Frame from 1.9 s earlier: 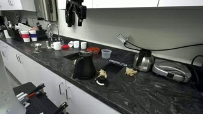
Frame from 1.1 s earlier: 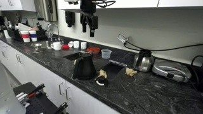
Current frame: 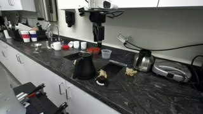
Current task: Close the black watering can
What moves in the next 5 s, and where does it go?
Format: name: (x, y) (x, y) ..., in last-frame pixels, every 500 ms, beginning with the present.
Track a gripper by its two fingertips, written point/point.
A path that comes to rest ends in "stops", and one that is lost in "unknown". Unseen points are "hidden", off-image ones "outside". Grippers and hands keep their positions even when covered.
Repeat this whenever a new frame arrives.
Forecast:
gripper: (100, 47)/(96, 42) (103, 66)/(102, 58) (106, 70)/(106, 62) (105, 70)/(105, 63) (104, 74)/(105, 66) (104, 78)/(108, 70) (102, 82)/(108, 75) (101, 83)/(107, 76) (100, 82)/(106, 75) (99, 84)/(104, 78) (102, 83)/(105, 80)

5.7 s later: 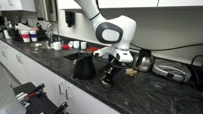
black round lid with knob: (107, 83) (116, 82) (121, 79) (115, 70) (109, 62) (105, 56) (103, 54) (101, 51) (99, 48) (93, 45) (87, 46)
crumpled brown paper: (107, 76) (116, 77) (121, 75) (119, 78) (117, 80) (116, 82) stops
gripper: (108, 83)/(110, 80) (118, 82)/(120, 78) (123, 78)/(124, 74) (115, 68)/(116, 65) (109, 61)/(110, 57) (107, 56)/(108, 53) (105, 50)/(104, 48) (103, 50)/(102, 47) (102, 48)/(101, 46) (95, 44)/(94, 42) (89, 46)/(88, 44)

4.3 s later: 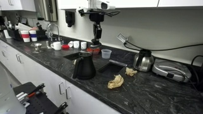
black round lid with knob: (95, 45) (87, 46) (86, 47) (86, 49) (87, 51) (87, 51) (87, 51) (87, 52) (86, 52) stops
gripper: (98, 44)/(97, 42) (90, 46)/(89, 43) (88, 47)/(86, 44) (90, 49)/(88, 47) (91, 50)/(89, 48) (91, 51)/(89, 49) (90, 51)/(88, 49) (91, 51)/(89, 49) (90, 51)/(88, 49) (89, 51)/(87, 49) (88, 52)/(86, 50)

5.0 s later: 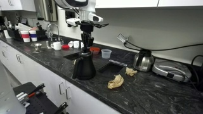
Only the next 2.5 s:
gripper: (88, 52)/(86, 50) (88, 53)/(85, 51) (88, 53)/(84, 50) (88, 53)/(84, 50) (91, 49)/(84, 45) (90, 48)/(83, 43)

